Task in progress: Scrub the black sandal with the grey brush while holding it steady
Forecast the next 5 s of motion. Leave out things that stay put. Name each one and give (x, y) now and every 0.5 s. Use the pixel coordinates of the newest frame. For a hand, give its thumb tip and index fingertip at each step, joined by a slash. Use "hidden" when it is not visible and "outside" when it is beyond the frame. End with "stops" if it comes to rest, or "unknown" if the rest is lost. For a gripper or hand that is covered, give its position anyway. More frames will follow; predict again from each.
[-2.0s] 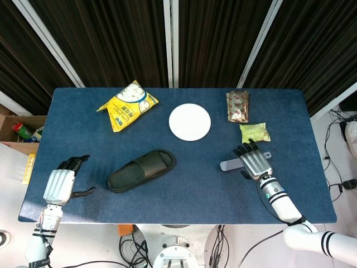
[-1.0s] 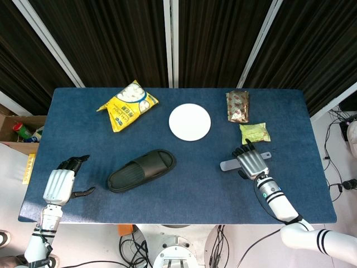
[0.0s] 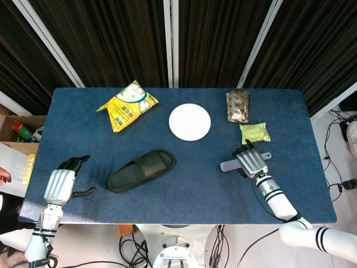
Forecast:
grey brush: (245, 162) (244, 162) (241, 158) (227, 150) (199, 151) (177, 156) (169, 159) (167, 158) (169, 152) (170, 158) (167, 157)
left robot hand: (95, 188)/(90, 156) (95, 188)/(90, 156) (101, 191)/(99, 161) (119, 199)/(125, 172) (124, 195)/(132, 175) (123, 193)/(131, 174) stops
right robot hand: (238, 168)/(233, 154) (236, 169)/(231, 155) (234, 164)/(231, 150) (220, 156)/(216, 142) (192, 158)/(185, 145) (172, 164)/(163, 151) (164, 168)/(156, 154) (162, 167)/(154, 153) (164, 161)/(156, 146) (165, 166)/(158, 151) (163, 165)/(155, 151)
human hand: (3, 183)/(10, 181) (9, 183)/(16, 179) (13, 203)/(18, 200) (11, 206)/(16, 202) (7, 206)/(13, 203) (5, 207)/(11, 204) (4, 207)/(9, 204) (4, 204)/(9, 201) stops

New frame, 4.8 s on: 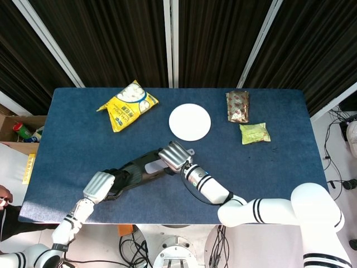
grey brush: (169, 161) (165, 151) (165, 147) (168, 162) (164, 154) (167, 145) (204, 149) (237, 171) (243, 175) (244, 173) (243, 171)
left robot hand: (122, 192)/(129, 174) (122, 192)/(129, 174) (122, 191)/(129, 174) (123, 190)/(131, 173) (123, 191)/(131, 173) (122, 191)/(130, 174) (121, 191)/(127, 170) (108, 183)/(110, 157) (105, 182)/(107, 155) stops
right robot hand: (165, 169)/(157, 155) (160, 160)/(151, 146) (160, 155)/(151, 141) (164, 170)/(156, 157) (159, 162)/(150, 149) (162, 154)/(154, 139) (198, 157)/(191, 142) (230, 178)/(223, 164) (236, 181)/(229, 167) (236, 180)/(228, 165) (240, 181)/(229, 160)
human hand: (5, 204)/(11, 202) (4, 200)/(11, 198) (6, 203)/(12, 201) (6, 202)/(12, 200) (7, 201)/(13, 199) (7, 202)/(14, 200) (5, 213)/(11, 208) (5, 233)/(9, 226) outside outside outside

